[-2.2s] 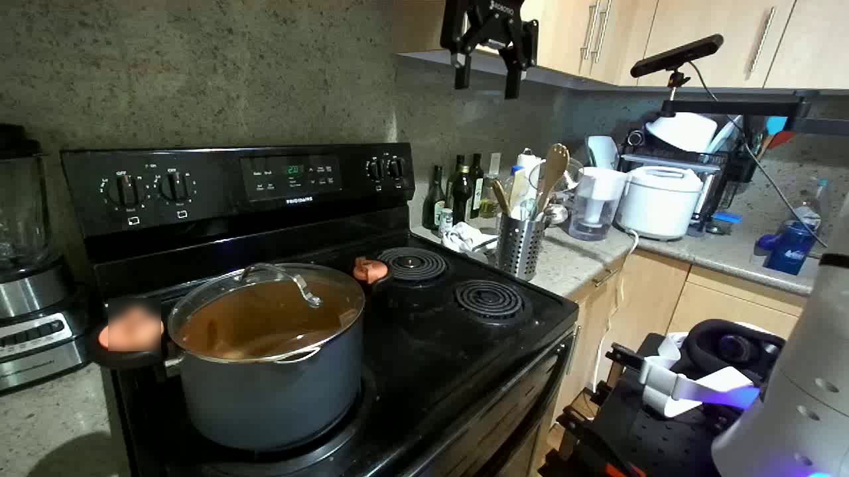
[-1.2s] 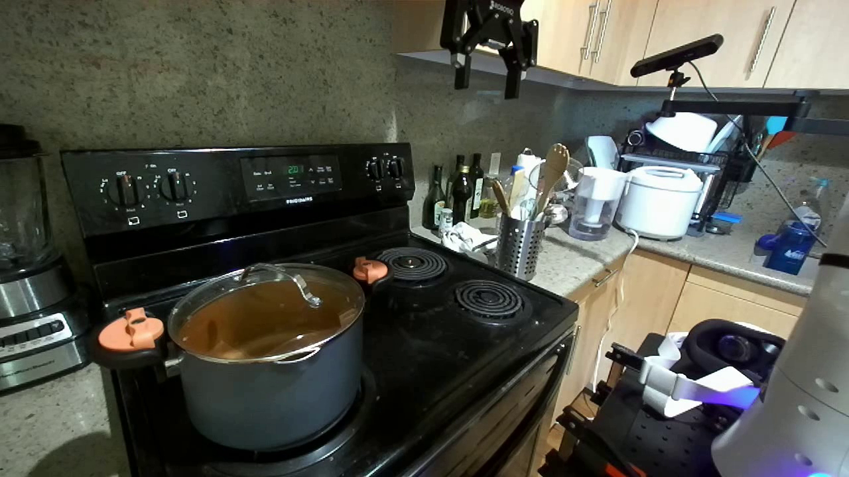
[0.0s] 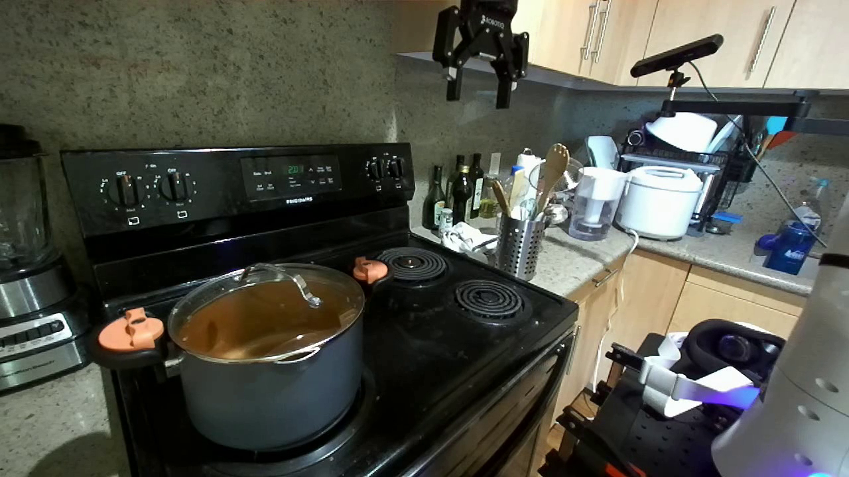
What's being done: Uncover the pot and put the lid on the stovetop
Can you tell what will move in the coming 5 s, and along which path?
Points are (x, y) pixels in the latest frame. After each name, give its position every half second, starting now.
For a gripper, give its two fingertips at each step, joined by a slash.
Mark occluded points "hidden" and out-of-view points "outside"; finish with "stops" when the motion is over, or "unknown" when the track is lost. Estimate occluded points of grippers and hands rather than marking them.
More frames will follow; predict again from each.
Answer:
gripper: (499, 108)/(454, 99) (487, 140)/(446, 141) (470, 158)/(432, 167) (466, 159)/(429, 169) (450, 157)/(412, 167) (404, 175)/(366, 190) (358, 181)/(317, 200) (330, 196)/(295, 219) (322, 224)/(295, 251) (326, 225)/(299, 252) (318, 229)/(289, 256)

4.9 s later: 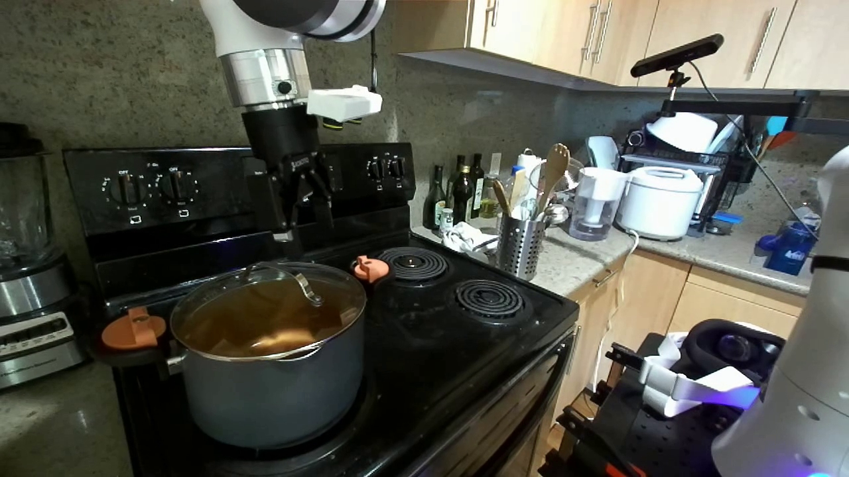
glass pot lid: (268, 313) (268, 313) (268, 313) (267, 313) (266, 313) (265, 313) (263, 313) (258, 306) (254, 297) (257, 272) (290, 234)
gripper: (323, 229)/(295, 256) (299, 229)/(267, 258) (288, 247)/(255, 278) (284, 260)/(254, 290) (276, 270)/(264, 281) (273, 271)/(267, 276) (271, 271)/(266, 276) (266, 259)/(261, 264) (263, 248)/(257, 253) (268, 221)/(262, 225) (295, 180)/(290, 183)

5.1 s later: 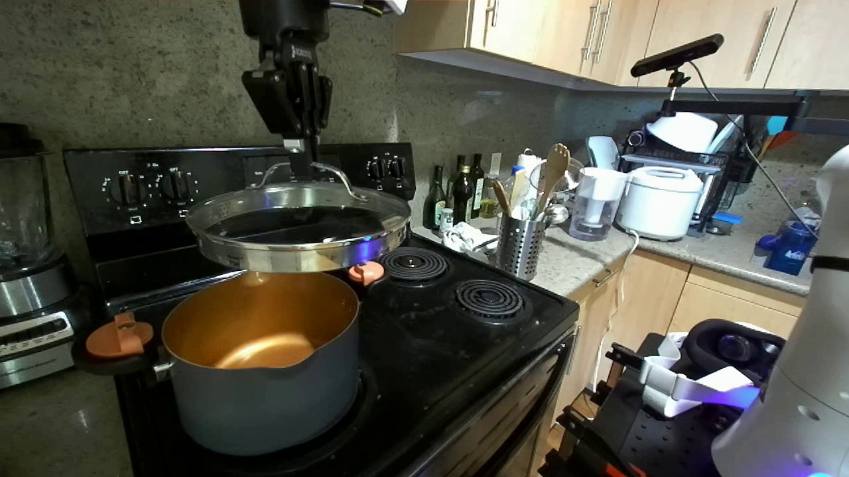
glass pot lid: (300, 224) (346, 205) (396, 205) (419, 209) (437, 214) (450, 216) (446, 214) (440, 213) (440, 219) (445, 223) (454, 220)
gripper: (306, 171)/(300, 174) (351, 153)/(346, 154) (404, 156)/(398, 157) (420, 166)/(413, 167) (438, 177)/(432, 178) (461, 177)/(454, 178) (450, 175)/(443, 175) (448, 175)/(442, 175) (450, 186)/(443, 187) (452, 188)/(445, 188) (464, 186)/(457, 186)

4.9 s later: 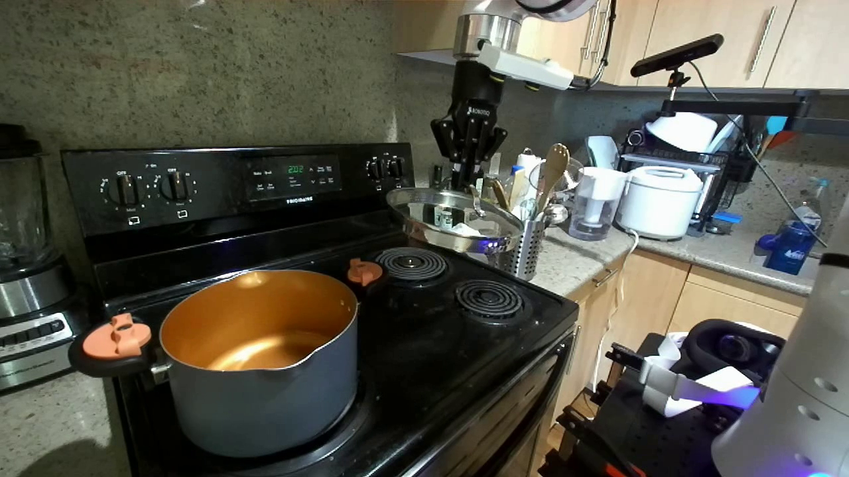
glass pot lid: (454, 219) (454, 229) (455, 239) (454, 253) (447, 265) (438, 277) (435, 290) (435, 303) (435, 306) (438, 315) (438, 315)
gripper: (463, 186)/(456, 186) (460, 198)/(454, 198) (462, 209)/(455, 209) (464, 222)/(457, 222) (456, 237)/(450, 237) (445, 248)/(439, 248) (441, 265)/(435, 265) (442, 273)/(435, 273) (442, 274)/(436, 275) (444, 285)/(438, 286) (444, 285)/(438, 286)

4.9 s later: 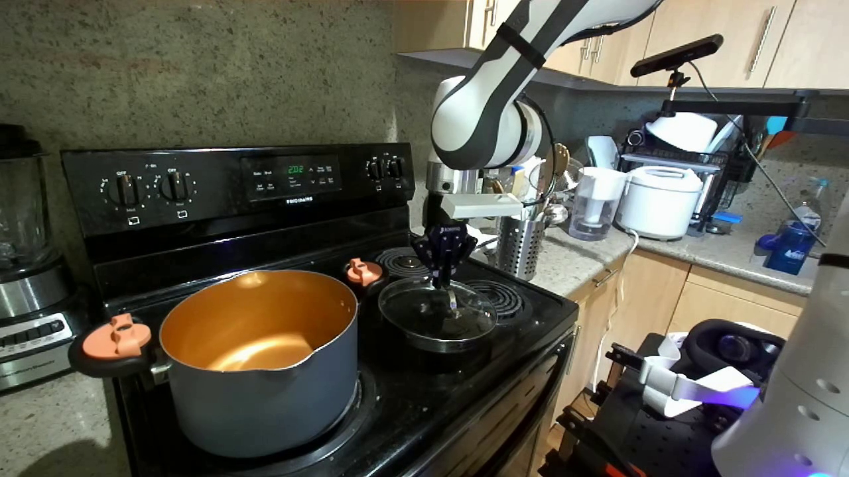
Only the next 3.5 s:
gripper: (444, 285)/(438, 286) (444, 285)/(438, 286) (440, 290)/(434, 291) (435, 290)/(429, 292) (436, 288)/(423, 290) (447, 277)/(414, 284) (464, 245)/(425, 252) (477, 219)/(438, 225)

